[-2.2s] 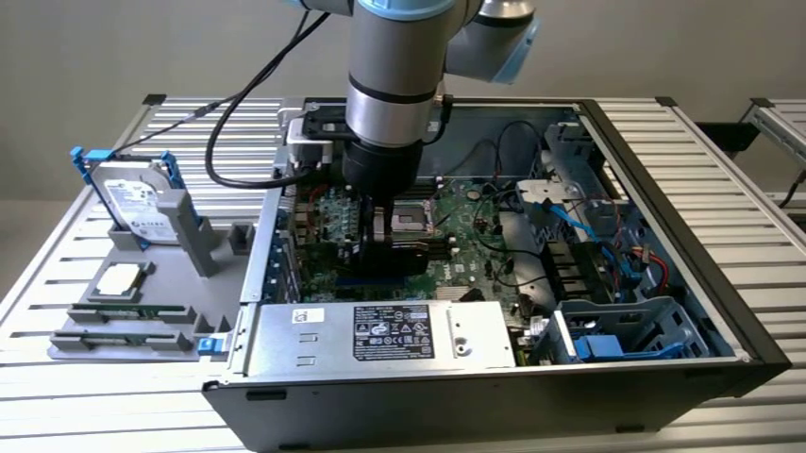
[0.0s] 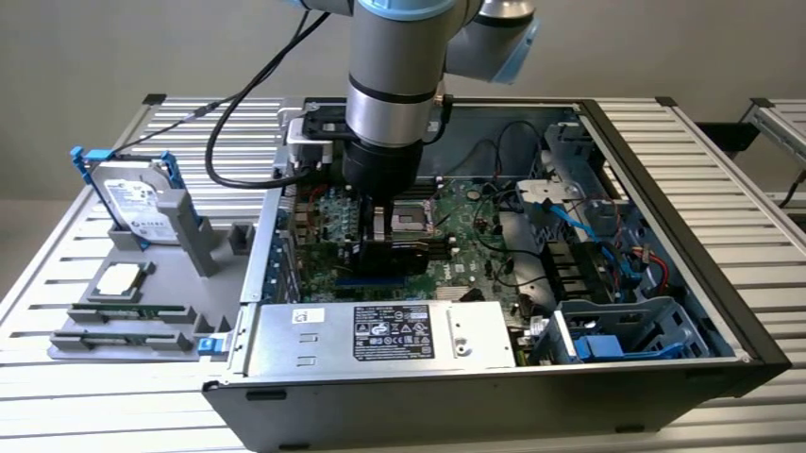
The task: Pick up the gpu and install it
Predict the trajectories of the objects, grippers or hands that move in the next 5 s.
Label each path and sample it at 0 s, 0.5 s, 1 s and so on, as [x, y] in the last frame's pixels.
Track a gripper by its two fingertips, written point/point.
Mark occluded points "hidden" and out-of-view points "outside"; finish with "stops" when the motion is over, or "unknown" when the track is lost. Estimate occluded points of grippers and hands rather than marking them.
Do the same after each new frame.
gripper: [367, 245]/[368, 269] [367, 242]/[368, 265] [366, 233]/[368, 257] [366, 224]/[367, 247] [366, 214]/[367, 237] [365, 203]/[367, 227] [365, 192]/[366, 216] [365, 181]/[366, 204] [364, 168]/[366, 192] [364, 155]/[365, 178] [363, 141]/[365, 164]

